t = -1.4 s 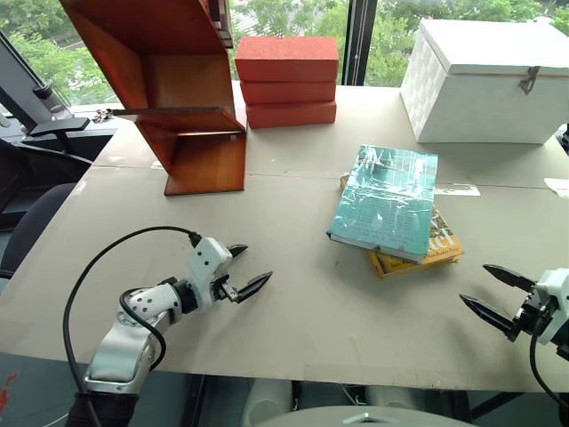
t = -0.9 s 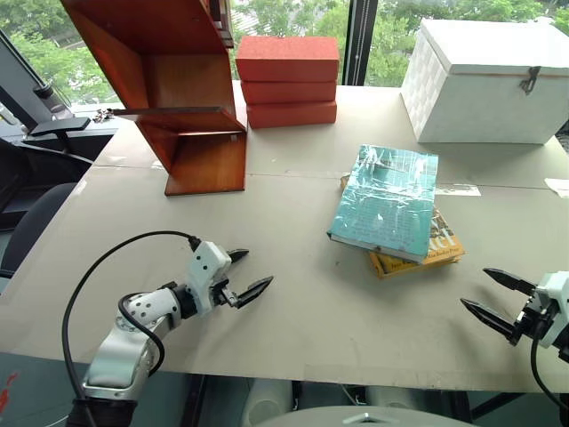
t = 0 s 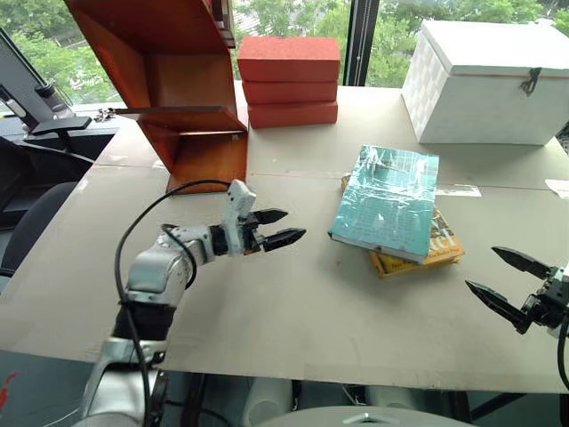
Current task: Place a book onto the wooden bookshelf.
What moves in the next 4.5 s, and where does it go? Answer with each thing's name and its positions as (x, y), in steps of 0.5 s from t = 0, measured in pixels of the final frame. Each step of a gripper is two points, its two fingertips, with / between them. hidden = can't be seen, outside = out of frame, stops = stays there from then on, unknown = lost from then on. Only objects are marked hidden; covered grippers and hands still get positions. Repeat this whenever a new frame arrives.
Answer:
teal book: (388, 201) (390, 202) (394, 204) (420, 112) (340, 36) (267, 42) (203, 67) (195, 79) (188, 89) (185, 93)
left gripper: (288, 213)/(307, 230) (325, 218)/(336, 220) (349, 226)/(355, 222) (343, 158)/(349, 158) (259, 55)/(263, 59) (196, 53)/(199, 58) (142, 77)/(146, 84) (166, 119)/(181, 135) (198, 168)/(226, 193) (242, 214)/(271, 240)
right gripper: (491, 247)/(465, 280) (484, 231)/(458, 268) (478, 223)/(451, 263) (490, 191)/(460, 228) (470, 146)/(448, 181) (459, 132)/(440, 165) (451, 127)/(434, 156) (455, 150)/(436, 177) (460, 177)/(439, 204) (469, 204)/(446, 230)

